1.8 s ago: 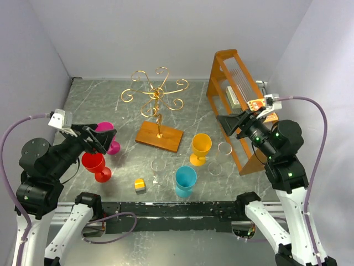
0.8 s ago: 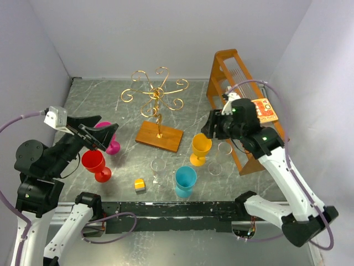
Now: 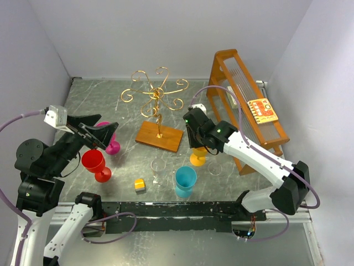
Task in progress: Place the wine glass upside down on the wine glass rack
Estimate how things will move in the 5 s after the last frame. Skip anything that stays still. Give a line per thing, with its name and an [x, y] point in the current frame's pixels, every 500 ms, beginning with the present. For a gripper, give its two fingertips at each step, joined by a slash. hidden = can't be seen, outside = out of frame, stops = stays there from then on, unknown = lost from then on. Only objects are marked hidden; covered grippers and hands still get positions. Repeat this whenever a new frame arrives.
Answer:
yellow plastic wine glass: [200, 149] [199, 147] [205, 130] [219, 111] [223, 98] [214, 86] [198, 79] [191, 83] [186, 89] [182, 94] [179, 96]
robot's left gripper: [101, 115]/[116, 122] [100, 115]/[116, 122] [107, 112]/[121, 120] [120, 103]/[128, 112] [131, 96]/[133, 102] [158, 102]/[157, 106] [177, 96]/[173, 102] [177, 85]/[176, 85] [170, 79]/[169, 78] [168, 79]/[167, 79] [165, 79]/[165, 79]
robot's right gripper: [191, 142]/[196, 141] [192, 142]/[193, 142] [195, 126]/[196, 126] [220, 109]/[221, 109] [229, 103]/[230, 103] [224, 92]/[225, 92] [211, 86]/[211, 86] [206, 88]/[207, 88] [199, 101]/[199, 101] [196, 109]/[196, 109] [191, 113]/[192, 112]

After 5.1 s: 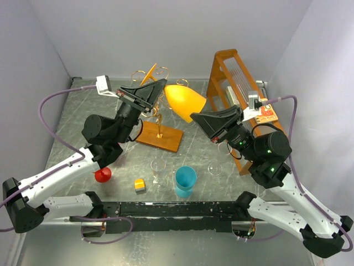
yellow plastic wine glass: [178, 96] [169, 102] [150, 120] [145, 128] [143, 129] [142, 130] [142, 131] [150, 131] [162, 122] [160, 117] [156, 116]
robot's left gripper: [165, 80]/[165, 80] [158, 83]/[158, 83] [148, 107]/[148, 107] [148, 119]/[148, 119] [145, 121]/[145, 121] [147, 123]/[147, 123] [140, 122]/[147, 128] [124, 126]/[137, 137] [118, 127]/[132, 137] [116, 129]/[131, 138] [114, 130]/[129, 139]
robot's right gripper: [191, 113]/[192, 113] [198, 119]/[204, 114] [195, 120]/[204, 115] [168, 120]/[173, 117] [157, 113]/[160, 116] [149, 120]/[149, 122] [147, 124]/[147, 124] [153, 124]/[153, 125] [163, 116]/[164, 117] [158, 110]/[159, 111] [152, 107]/[152, 108]

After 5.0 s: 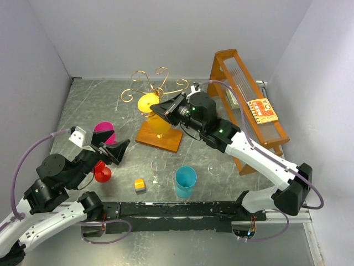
yellow plastic wine glass: [155, 116] [148, 117] [151, 120] [157, 120] [157, 121] [154, 122] stops
robot's left gripper: [114, 130]/[129, 139] [114, 130]/[128, 139] [114, 130]/[129, 139] [117, 131]/[132, 139] [119, 131]/[135, 139] [120, 131]/[136, 139] [121, 131]/[137, 140] [117, 129]/[133, 138] [118, 130]/[134, 138] [119, 130]/[135, 138] [125, 132]/[138, 144]
robot's right gripper: [151, 107]/[151, 108] [146, 112]/[147, 112] [150, 114]/[151, 115] [156, 114]/[157, 115] [158, 113]/[159, 115] [159, 116]/[166, 120] [195, 126]/[208, 128] [220, 140]/[233, 143] [218, 147]/[225, 148] [217, 147]/[219, 147] [215, 141]/[217, 142]

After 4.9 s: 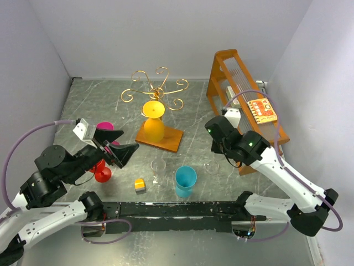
clear champagne flute: [217, 155] [221, 134] [227, 114] [231, 100] [226, 97] [218, 96] [209, 94] [205, 95] [193, 98] [178, 112] [175, 131]
robot's left gripper: [124, 132]/[138, 143] [130, 121]/[140, 137] [162, 107]/[167, 113] [190, 95]/[193, 91] [198, 93]/[201, 83] [194, 84]/[196, 76] [189, 74]/[189, 71] [186, 68]/[186, 68] [179, 74]/[179, 74] [171, 86]/[171, 86] [178, 115]/[178, 115]
robot's right gripper: [216, 144]/[217, 144] [229, 126]/[230, 127] [246, 115]/[247, 115] [252, 104]/[252, 104] [248, 104]/[248, 104] [239, 105]/[239, 105] [228, 108]/[228, 108] [225, 111]/[225, 110] [220, 123]/[225, 120] [221, 138]/[227, 123] [186, 129]/[194, 116]

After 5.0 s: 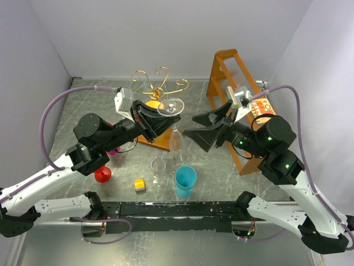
clear champagne flute: [175, 133] [184, 142] [183, 145] [184, 136] [190, 126] [196, 121] [201, 115] [191, 117] [181, 118] [178, 119] [176, 120]
robot's left gripper: [179, 116]/[179, 116] [188, 126]/[188, 126] [187, 130]/[187, 130] [179, 119]/[183, 128] [145, 108]/[157, 125] [115, 113]/[130, 126] [109, 116]/[124, 127] [100, 120]/[116, 128] [92, 122]/[108, 129] [92, 122]/[108, 129] [89, 122]/[105, 129]
robot's right gripper: [184, 130]/[192, 117] [176, 139]/[179, 130] [174, 138]/[175, 136] [178, 129]/[179, 127] [186, 117]/[188, 115] [189, 114]/[191, 113] [199, 105]/[201, 105] [187, 109]/[189, 107] [178, 110]/[179, 108] [173, 111]/[174, 110] [170, 115]/[171, 114]

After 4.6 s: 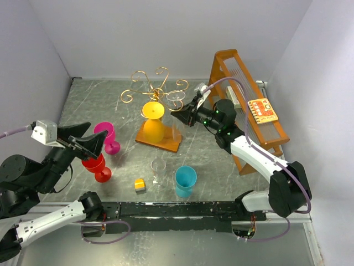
robot's left gripper: [91, 122]/[107, 129] [89, 122]/[105, 129] [88, 123]/[104, 130] [86, 124]/[102, 131] [87, 124]/[103, 131] [89, 123]/[106, 130] [102, 123]/[119, 131] [114, 125]/[131, 134] [123, 129]/[140, 137] [125, 131]/[142, 140] [124, 131]/[141, 140]
robot's right gripper: [172, 112]/[173, 111] [170, 116]/[171, 114] [169, 114]/[170, 113] [170, 116]/[171, 115] [174, 114]/[175, 113] [173, 113]/[174, 112] [172, 116]/[177, 111] [178, 116]/[188, 109] [193, 117]/[207, 113] [198, 145]/[210, 142] [189, 169]/[196, 165]

